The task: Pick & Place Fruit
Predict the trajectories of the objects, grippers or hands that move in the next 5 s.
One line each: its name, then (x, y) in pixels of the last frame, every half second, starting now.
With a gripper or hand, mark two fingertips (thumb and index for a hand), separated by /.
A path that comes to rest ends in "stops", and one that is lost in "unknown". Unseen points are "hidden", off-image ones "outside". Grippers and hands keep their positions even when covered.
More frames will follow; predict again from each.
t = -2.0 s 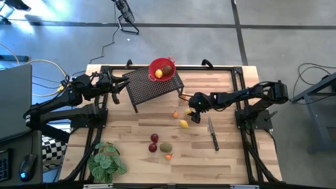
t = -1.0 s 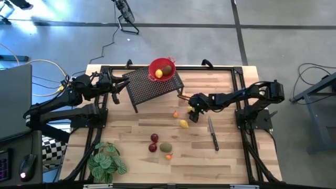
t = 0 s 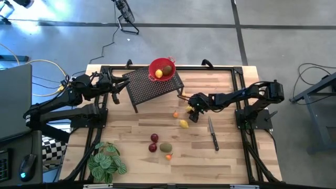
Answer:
yellow lemon: (190, 109) (188, 108) (187, 100) (184, 87) (173, 74) (162, 67) (159, 64) (159, 64) (159, 65) (158, 67) (159, 68)
human hand: outside outside outside outside outside (175, 188)/(177, 185) (175, 186)/(177, 182) (175, 185)/(176, 179) (174, 184)/(175, 177) stops
robot's right gripper: (188, 112)/(190, 107) (186, 112)/(189, 106) (184, 107)/(186, 101) (180, 90)/(183, 84) (171, 76)/(174, 70) (157, 70)/(160, 63) (158, 65)/(161, 59) (157, 68)/(160, 62) stops

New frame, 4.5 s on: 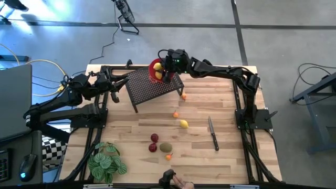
robot's left gripper: (128, 76)/(129, 79) (128, 76)/(129, 79) (128, 76)/(129, 79) (129, 77)/(130, 80) (129, 78)/(130, 80) (129, 78)/(130, 80) (129, 78)/(130, 80) (129, 78)/(130, 80) (128, 77)/(130, 79) (126, 71)/(128, 73) (124, 70)/(126, 72)
robot's right gripper: (157, 70)/(158, 63) (156, 69)/(158, 61) (156, 66)/(158, 58) (174, 70)/(175, 65) (192, 86)/(192, 86) (193, 96)/(193, 96) (191, 96)/(191, 96) (192, 96)/(192, 96) (191, 94)/(191, 94) (194, 89)/(194, 89) (194, 89)/(194, 89)

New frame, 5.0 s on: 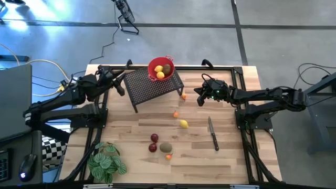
robot's left gripper: (124, 70)/(126, 72) (124, 77)/(124, 77) (120, 78)/(120, 78) stops
robot's right gripper: (194, 89)/(194, 89) (194, 90)/(194, 90) (188, 94)/(188, 94) (185, 97)/(185, 97) (182, 101)/(186, 96) (181, 100)/(185, 94) (181, 98)/(185, 93) (181, 97)/(185, 92) (180, 99)/(184, 93) (180, 99)/(182, 96) (179, 101)/(181, 98)

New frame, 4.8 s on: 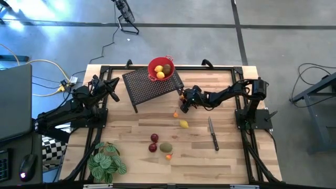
small orange-red fruit: (182, 98) (180, 91) (178, 84) (175, 77) (169, 73) (163, 68) (158, 65) (159, 66) (159, 67) (156, 71) (154, 73)
robot's right gripper: (180, 99)/(182, 96) (178, 100)/(180, 97) (178, 93)/(180, 90) (174, 80)/(176, 76) (160, 71)/(162, 68) (156, 66)/(158, 63) (158, 68)/(160, 64) (158, 69)/(160, 65) (158, 70)/(160, 65) (158, 69)/(161, 63) (167, 72)/(169, 66)

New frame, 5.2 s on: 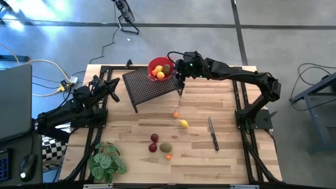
robot's right gripper: (171, 73)/(173, 69) (173, 72)/(173, 72) (177, 77)/(177, 77) (190, 86)/(190, 86) (194, 96)/(194, 96) (188, 98)/(188, 98) (183, 98)/(183, 98) (173, 105)/(173, 105) (175, 110)/(176, 109) (174, 113)/(178, 109) (173, 115)/(177, 111)

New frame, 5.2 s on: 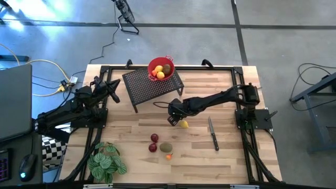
small orange-red fruit: hidden hidden hidden hidden (172, 104) (168, 88) (165, 71) (165, 61) (161, 58) (161, 61) (162, 62)
robot's right gripper: (174, 116)/(178, 113) (173, 116)/(176, 113) (173, 116)/(176, 113) (173, 115)/(176, 112) (171, 109)/(174, 105) (167, 90)/(169, 87) (164, 74)/(167, 70) (164, 64)/(167, 60) (159, 61)/(162, 57) (160, 63)/(162, 59) (161, 65)/(163, 61)

